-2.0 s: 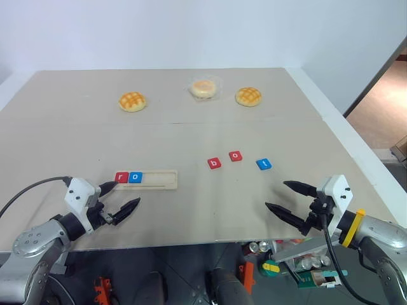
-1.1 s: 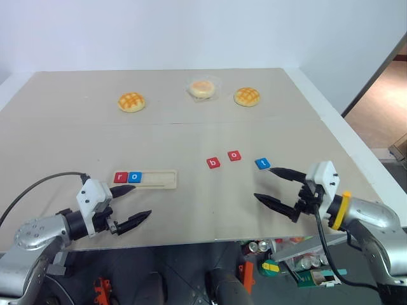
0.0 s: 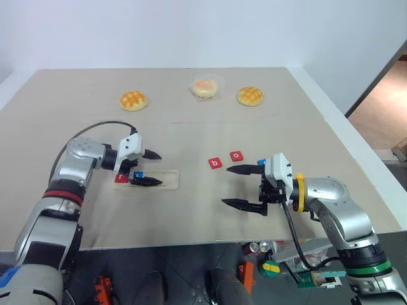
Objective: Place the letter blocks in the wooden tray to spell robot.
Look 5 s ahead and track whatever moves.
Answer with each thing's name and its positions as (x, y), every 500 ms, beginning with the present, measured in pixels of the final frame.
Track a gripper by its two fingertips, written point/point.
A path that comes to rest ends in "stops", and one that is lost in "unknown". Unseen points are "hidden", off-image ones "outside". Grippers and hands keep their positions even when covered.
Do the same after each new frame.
wooden tray: (145, 180) (145, 180) (145, 180) (145, 179) (172, 184) (195, 187) (196, 189) (197, 187) stops
red letter r block: (121, 177) (121, 177) (121, 177) (121, 177) (148, 181) (170, 186) (172, 186) (174, 184) stops
blue letter o block: (135, 177) (135, 177) (135, 177) (135, 177) hidden hidden hidden hidden (188, 182) stops
left gripper: (162, 159)/(163, 182) (164, 165)/(163, 187) (162, 168)/(160, 191) (161, 168)/(160, 190) (187, 172)/(187, 194) (209, 174)/(212, 197) (210, 175)/(213, 199) (211, 173)/(213, 197) (211, 169)/(212, 194) (184, 155)/(194, 179) (167, 159)/(186, 180)
right gripper: (226, 170)/(221, 200) (229, 174)/(223, 204) (230, 173)/(223, 203) (232, 171)/(225, 201) (232, 166)/(224, 195) (231, 163)/(223, 191) (233, 163)/(224, 191) (236, 164)/(226, 190) (238, 165)/(228, 190) (233, 136)/(219, 156) (226, 147)/(207, 159)

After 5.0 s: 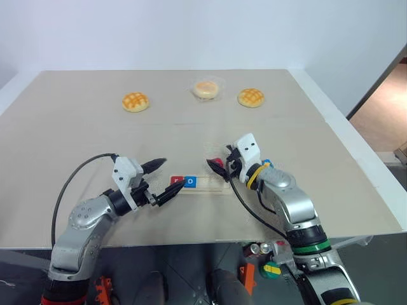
red letter b block: (214, 163) (214, 163) (214, 163) (211, 163) (222, 165) (255, 177) (244, 185) stops
left gripper: (167, 159)/(186, 180) (174, 170)/(191, 190) (177, 172)/(194, 193) (178, 172)/(195, 195) (181, 172)/(197, 196) (190, 174)/(202, 202) (196, 177)/(205, 208) (198, 178)/(207, 211) (200, 179)/(208, 213) stops
right gripper: (226, 147)/(207, 159) (224, 151)/(203, 159) (221, 158)/(204, 165) (217, 160)/(205, 166) (228, 162)/(215, 167) (261, 174)/(248, 177) (251, 182)/(238, 184) (255, 171)/(237, 180) (257, 160)/(242, 180) (242, 172)/(242, 198) (236, 176)/(236, 201)

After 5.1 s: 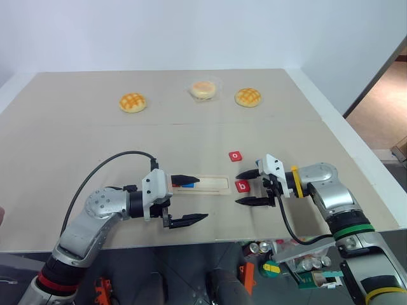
red letter b block: (242, 186) (243, 189) (243, 193) (243, 190) (230, 183) (203, 180) stops
left gripper: (200, 180)/(209, 214) (200, 180)/(208, 214) (200, 181)/(208, 215) (198, 178)/(207, 211) (186, 173)/(199, 203) (167, 171)/(182, 195) (167, 171)/(182, 195) (169, 170)/(184, 194) (172, 172)/(187, 198) (178, 174)/(191, 201) (186, 175)/(197, 205)
right gripper: (235, 177)/(235, 201) (239, 182)/(237, 205) (240, 186)/(237, 203) (241, 183)/(238, 195) (228, 177)/(225, 188) (200, 173)/(198, 185) (198, 174)/(196, 187) (197, 174)/(195, 190) (204, 159)/(199, 180) (219, 149)/(210, 164) (237, 147)/(225, 151)

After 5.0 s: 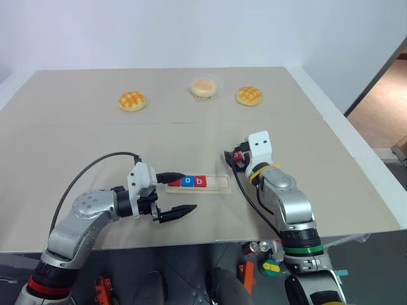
red letter o block: (235, 156) (237, 158) (238, 161) (239, 172) (238, 185) (241, 190) (241, 190) (241, 190) (241, 190) (242, 190) (237, 183)
right gripper: (237, 147)/(225, 151) (240, 152)/(227, 158) (242, 156)/(231, 161) (245, 168)/(232, 172) (245, 182)/(231, 186) (249, 186)/(233, 188) (253, 175)/(235, 184) (248, 163)/(239, 186) (238, 176)/(238, 201) (236, 184)/(235, 197) (233, 176)/(230, 189)

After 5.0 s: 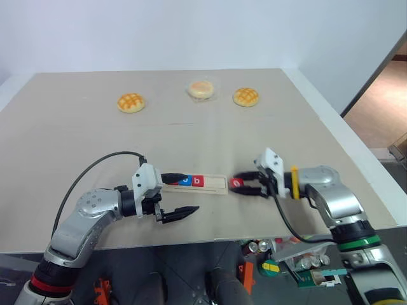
red letter o block: (237, 183) (214, 173) (213, 178) stops
left gripper: (189, 177)/(200, 207) (174, 170)/(188, 197) (176, 171)/(189, 198) (177, 172)/(189, 199) (177, 172)/(189, 199) (177, 172)/(189, 200) (177, 172)/(190, 200) (177, 172)/(190, 200) (179, 175)/(192, 203) (186, 179)/(198, 210) (194, 181)/(203, 213)
right gripper: (233, 176)/(230, 189) (211, 166)/(205, 177) (210, 171)/(204, 183) (208, 173)/(203, 186) (209, 175)/(204, 187) (209, 175)/(204, 188) (209, 173)/(204, 187) (213, 166)/(205, 184) (230, 160)/(218, 180) (261, 159)/(243, 172) (275, 155)/(254, 162)

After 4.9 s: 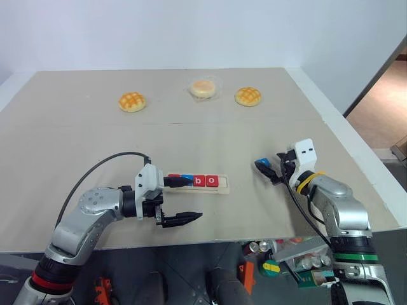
blue letter t block: (263, 164) (263, 164) (256, 173) (247, 186) (246, 188) (246, 188) (247, 188) (247, 186) (246, 185) (247, 184) (247, 180)
right gripper: (277, 154)/(254, 162) (269, 159)/(252, 163) (262, 168)/(249, 172) (252, 180)/(240, 186) (250, 177)/(235, 180) (253, 163)/(243, 186) (249, 172)/(245, 191) (245, 178)/(244, 193) stops

